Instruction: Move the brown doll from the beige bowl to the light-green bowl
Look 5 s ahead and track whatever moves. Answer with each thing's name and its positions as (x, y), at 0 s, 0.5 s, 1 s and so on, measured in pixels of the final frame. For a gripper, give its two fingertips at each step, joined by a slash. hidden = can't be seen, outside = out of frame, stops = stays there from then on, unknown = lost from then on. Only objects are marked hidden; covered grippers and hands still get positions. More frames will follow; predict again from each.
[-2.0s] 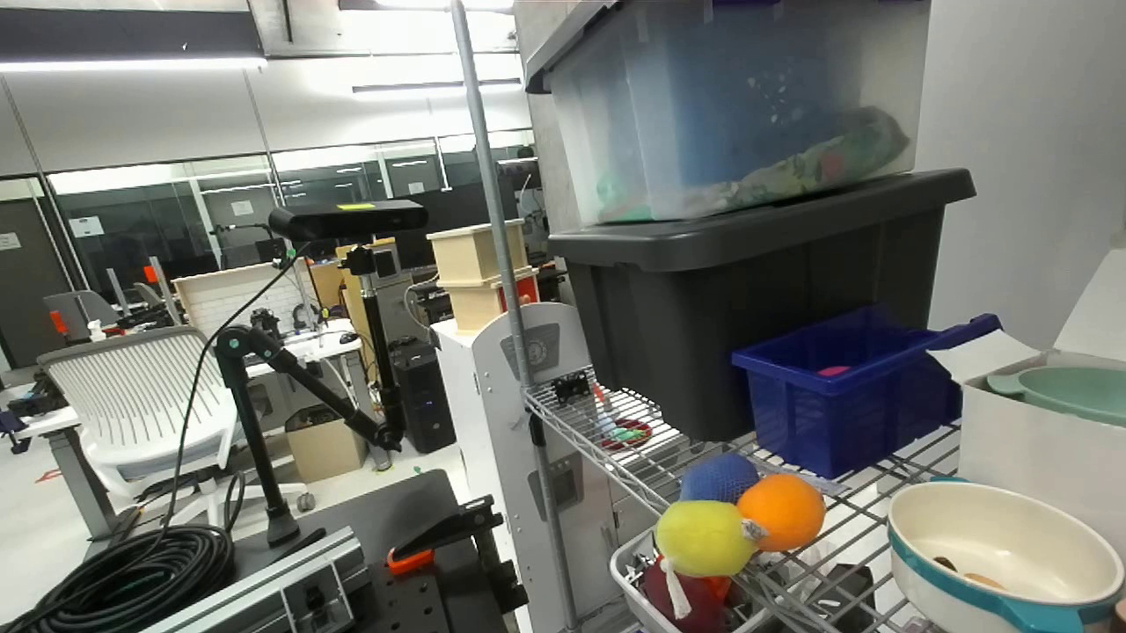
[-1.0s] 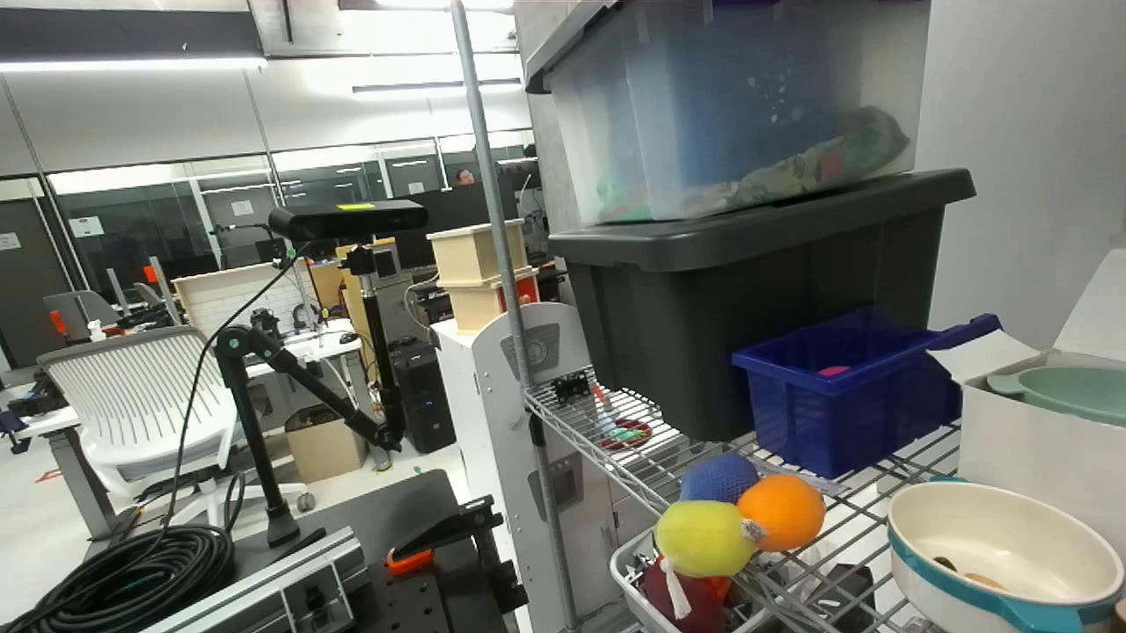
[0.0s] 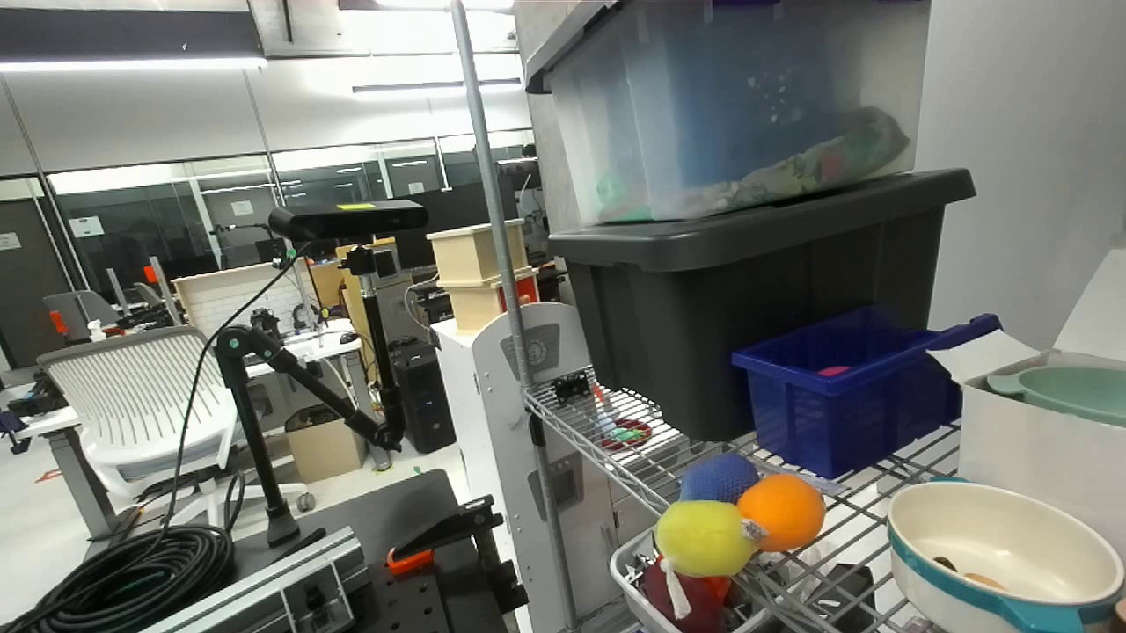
gripper: outside outside outside outside outside outside outside outside outside outside/(515, 64) (805, 87)/(642, 138)

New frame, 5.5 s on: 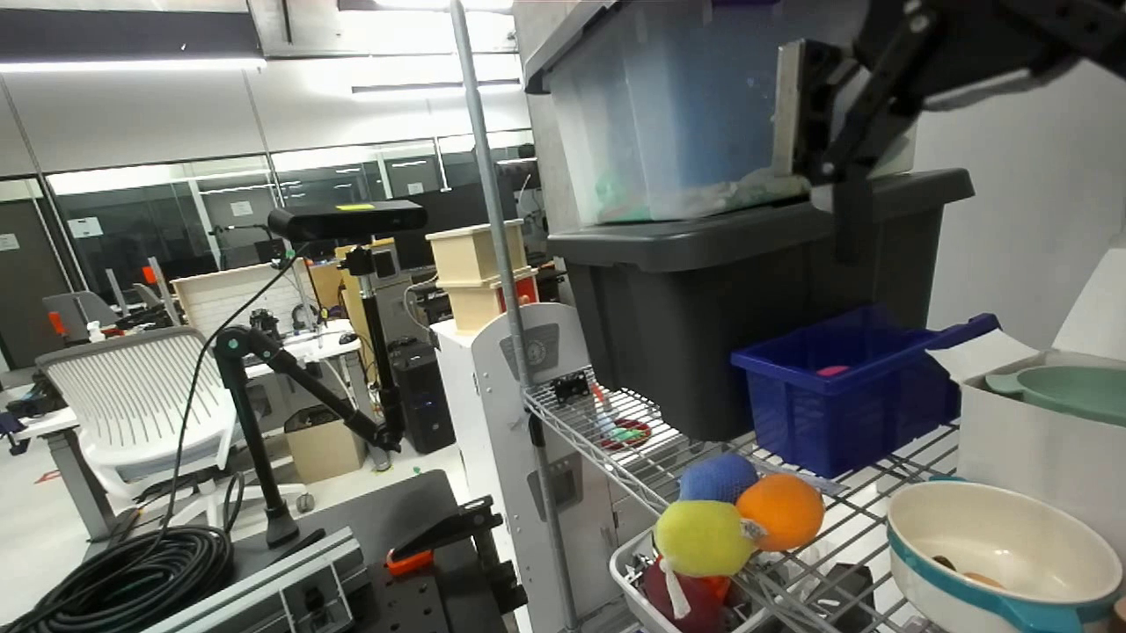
gripper: outside/(867, 264) outside/(1046, 414) outside outside outside outside outside outside outside outside outside

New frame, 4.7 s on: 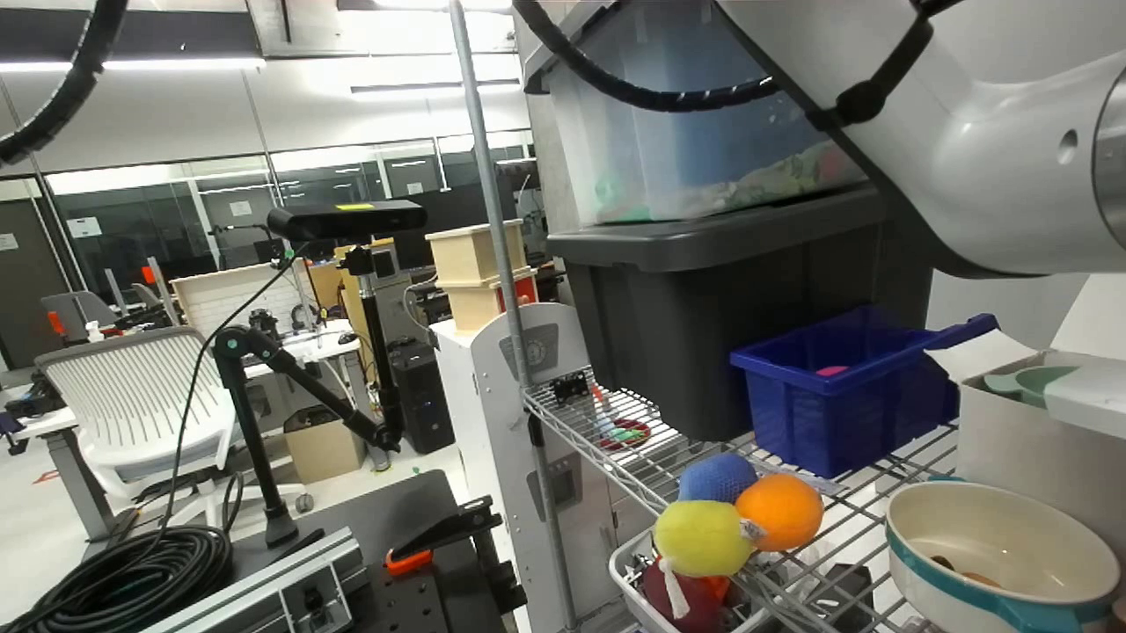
gripper: outside outside outside outside outside outside/(1111, 339) outside outside outside outside/(1104, 275) outside/(957, 259)

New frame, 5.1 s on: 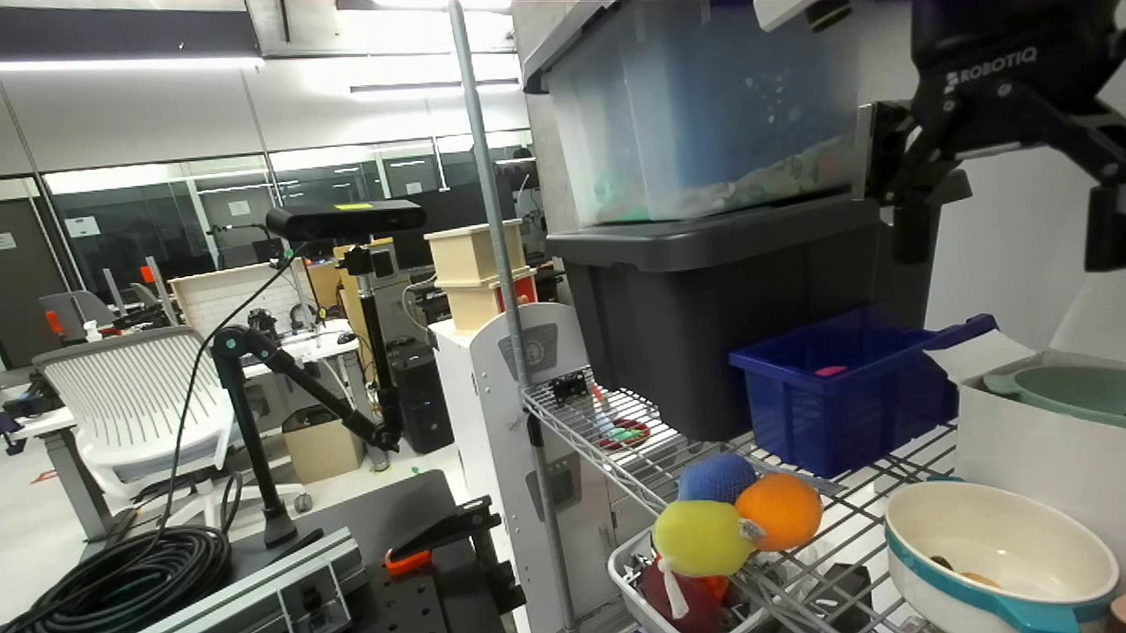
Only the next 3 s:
gripper: (1105, 267)/(924, 265) (975, 329)/(820, 309) (857, 369)/(738, 341) (812, 399)/(710, 369) (816, 418)/(716, 385) (817, 430)/(717, 395) (817, 430)/(717, 395)

